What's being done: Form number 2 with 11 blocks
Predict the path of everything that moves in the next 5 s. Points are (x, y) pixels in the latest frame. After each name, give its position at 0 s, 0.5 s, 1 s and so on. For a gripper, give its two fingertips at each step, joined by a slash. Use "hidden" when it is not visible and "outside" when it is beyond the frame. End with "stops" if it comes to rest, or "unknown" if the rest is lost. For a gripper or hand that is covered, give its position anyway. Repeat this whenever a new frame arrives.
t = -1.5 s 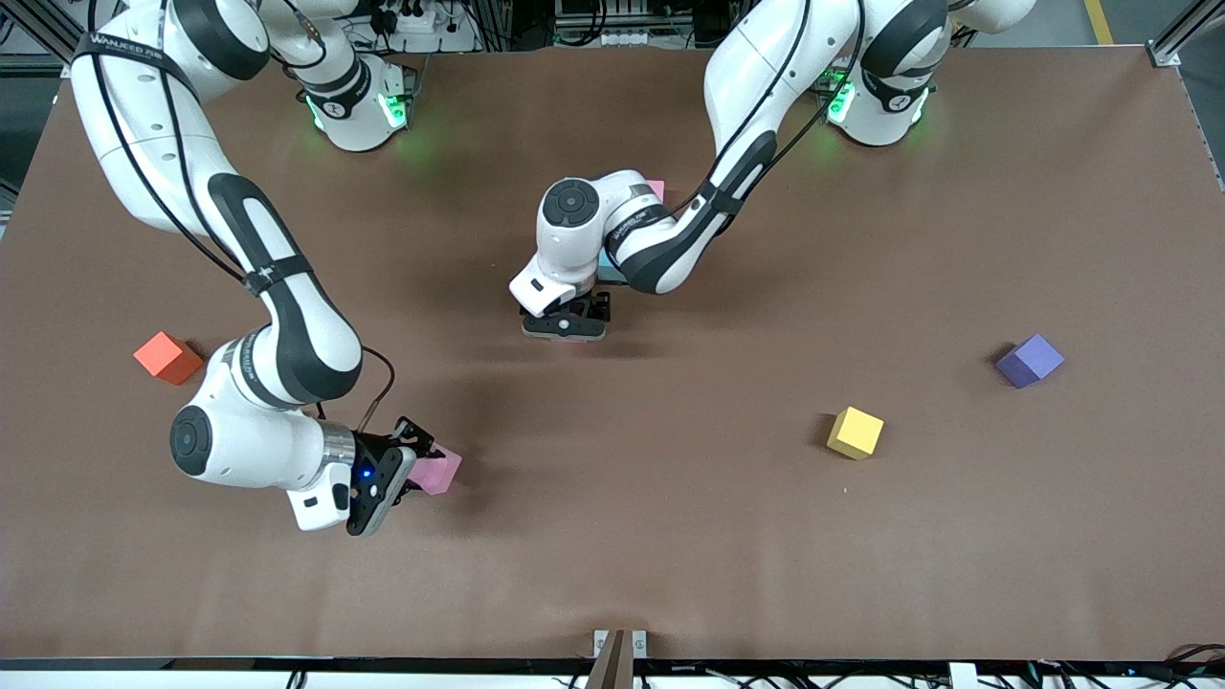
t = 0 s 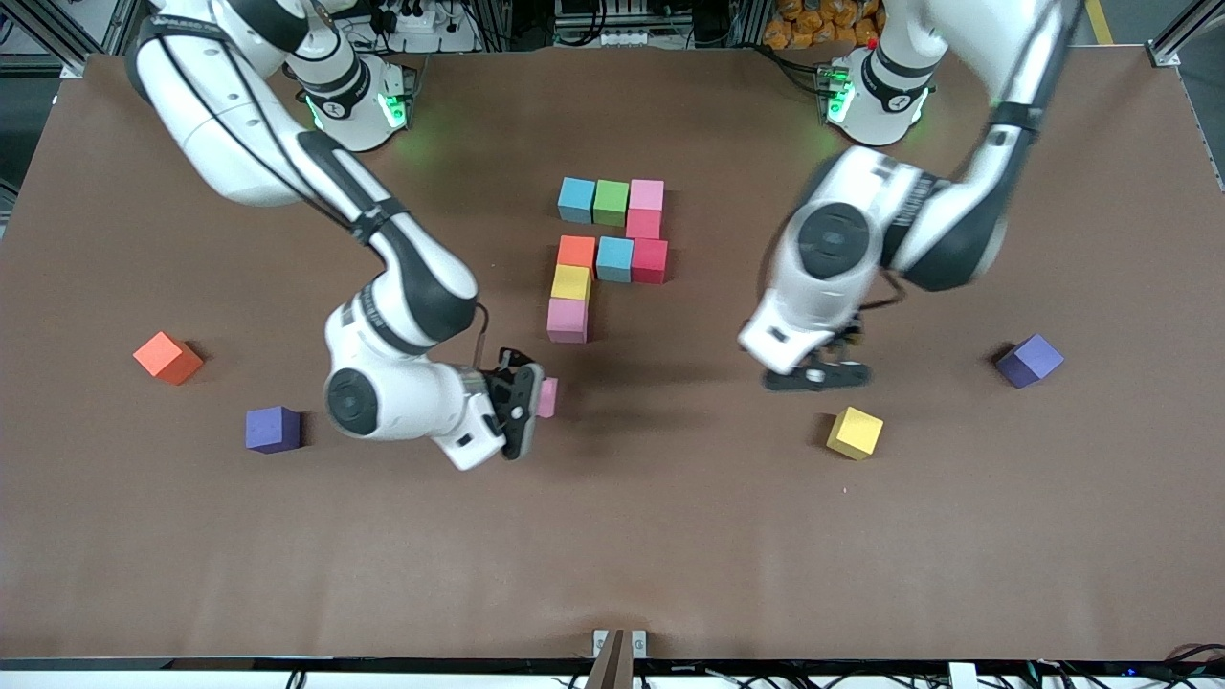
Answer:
pink block: (538, 396) hidden hidden (610, 335) (608, 328) stops
robot's left gripper: (763, 352)/(824, 347) (836, 370)/(894, 377) (886, 382)/(941, 401) (873, 388)/(927, 408) (839, 401)/(892, 420) (834, 410)/(887, 429) (835, 415)/(887, 433) (838, 416)/(890, 435) stops
robot's right gripper: (534, 412)/(540, 381) (589, 387)/(591, 356) (607, 369)/(609, 340) (614, 348)/(616, 321) (611, 339)/(614, 313) stops

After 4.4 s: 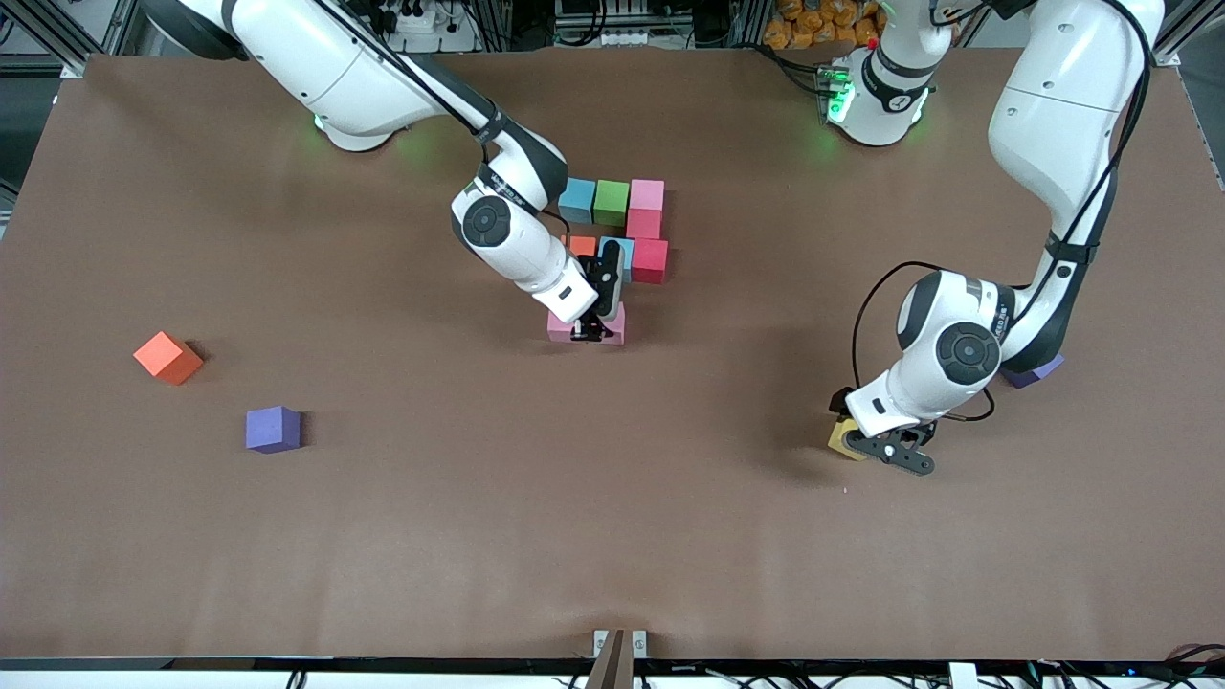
yellow block: (856, 433) (856, 433) (856, 433) (858, 435) (857, 436) (835, 418) (764, 378) (713, 355) (684, 350) (669, 347) (657, 340)
robot's left gripper: (843, 420)/(894, 439) (839, 423)/(890, 442) (836, 427)/(886, 446) (842, 433)/(874, 445) (844, 439)/(875, 450) (819, 413)/(852, 418) (741, 375)/(768, 360) (702, 362)/(717, 336) (674, 360)/(682, 331) (663, 358)/(669, 330) (656, 354)/(657, 326)
robot's right gripper: (608, 335)/(611, 309) (606, 335)/(610, 309) (603, 340)/(608, 305) (596, 348)/(604, 302) (579, 331)/(592, 282) (445, 359)/(474, 308) (273, 369)/(320, 330) (156, 281)/(219, 264) (67, 222)/(148, 214) (41, 206)/(126, 200) (25, 203)/(113, 198)

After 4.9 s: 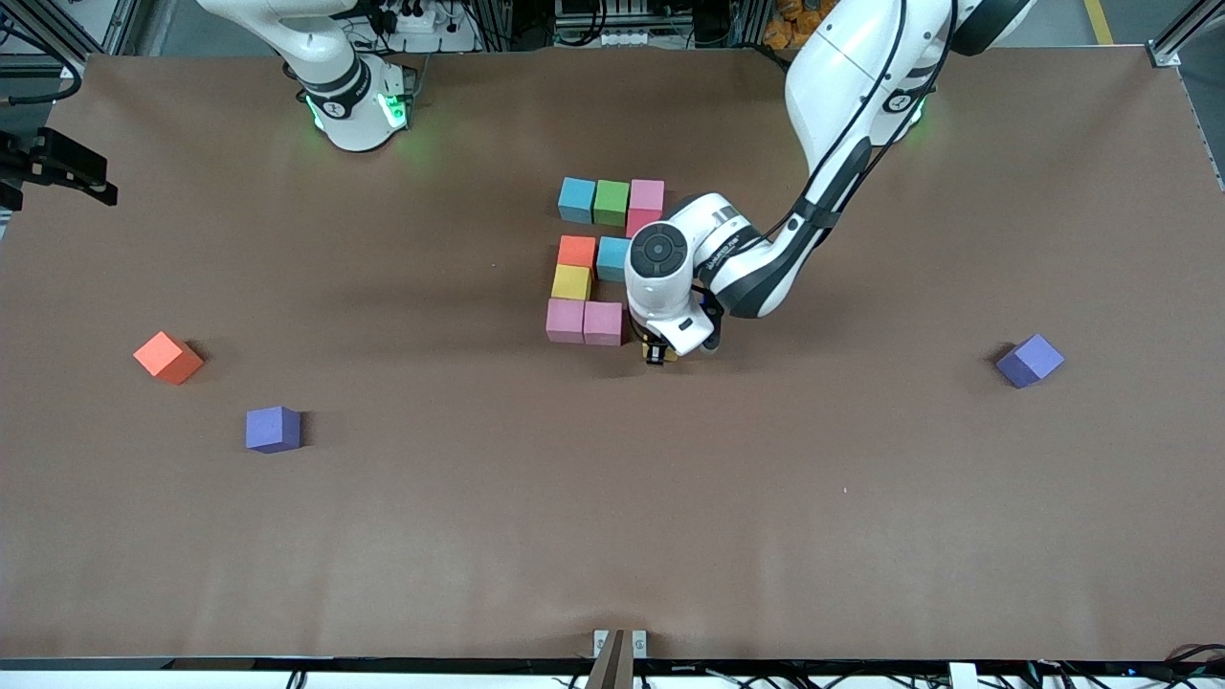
yellow block: (658, 343) (651, 333) (647, 327) stops
robot's left gripper: (657, 356)/(660, 327) (648, 345)/(647, 317) (645, 342)/(643, 314) (642, 338)/(641, 311) (641, 337)/(640, 310) (640, 338)/(640, 310) (638, 342)/(637, 314) (638, 343)/(637, 313) (631, 345)/(634, 301) stops

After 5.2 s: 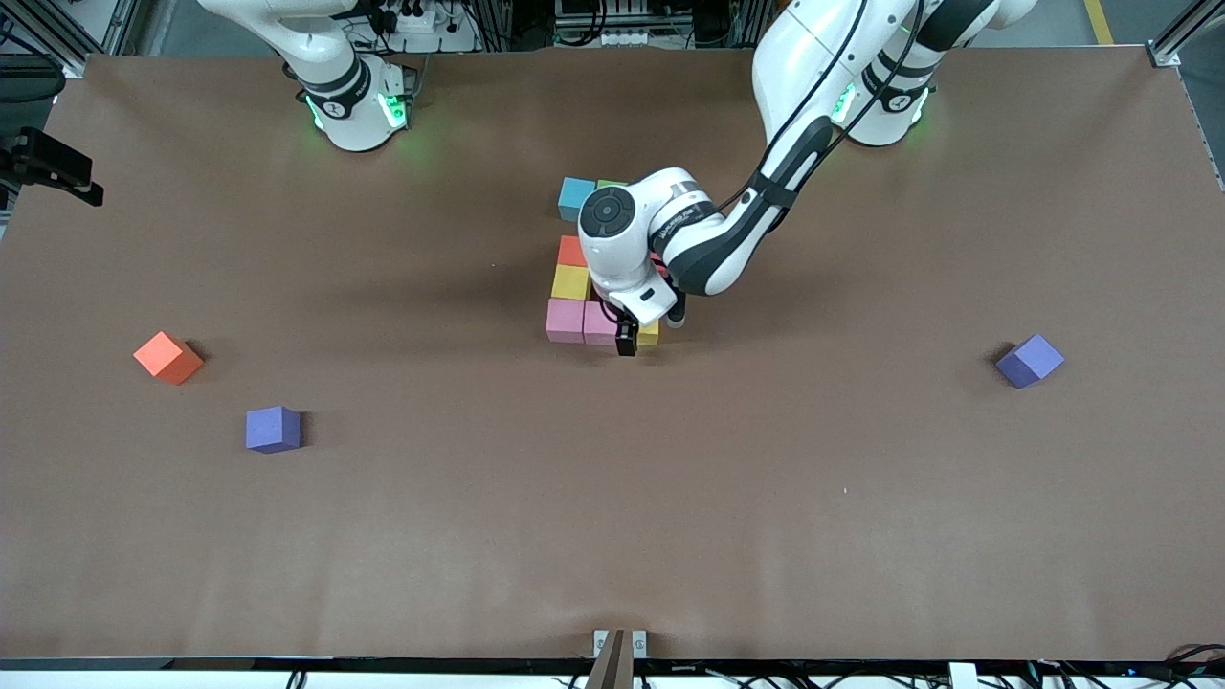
robot's left gripper: (631, 348)/(634, 303) (628, 348)/(632, 302) (630, 351)/(637, 303) (638, 344)/(659, 297) (656, 340)/(694, 298) (701, 344)/(752, 308) (770, 312)/(833, 281) (829, 304)/(900, 281) (887, 286)/(967, 273) (987, 236)/(1078, 227) (1026, 233)/(1115, 228)
robot's right gripper: (11, 202)/(100, 199) outside/(87, 197) outside/(11, 167) outside outside/(51, 195) outside/(81, 198) (5, 205)/(89, 207) stops

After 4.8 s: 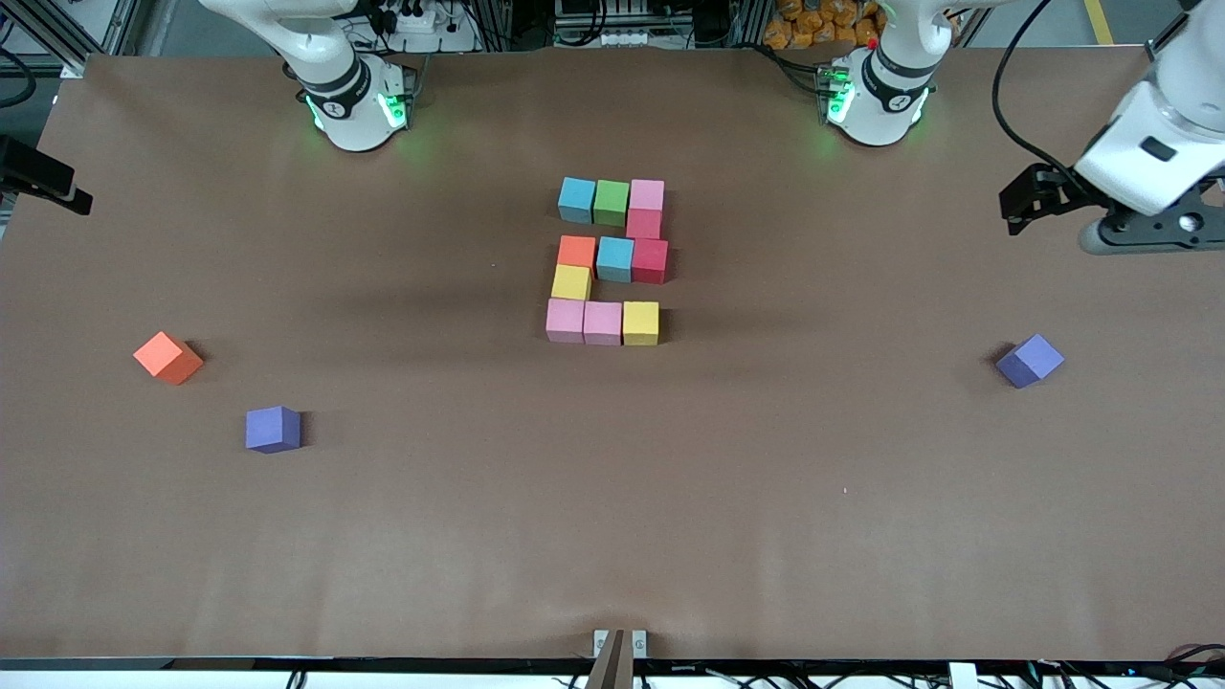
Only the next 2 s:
robot's left gripper: (1014, 229)/(1105, 225) (1047, 239)/(1133, 233) (1069, 246)/(1155, 243) stops

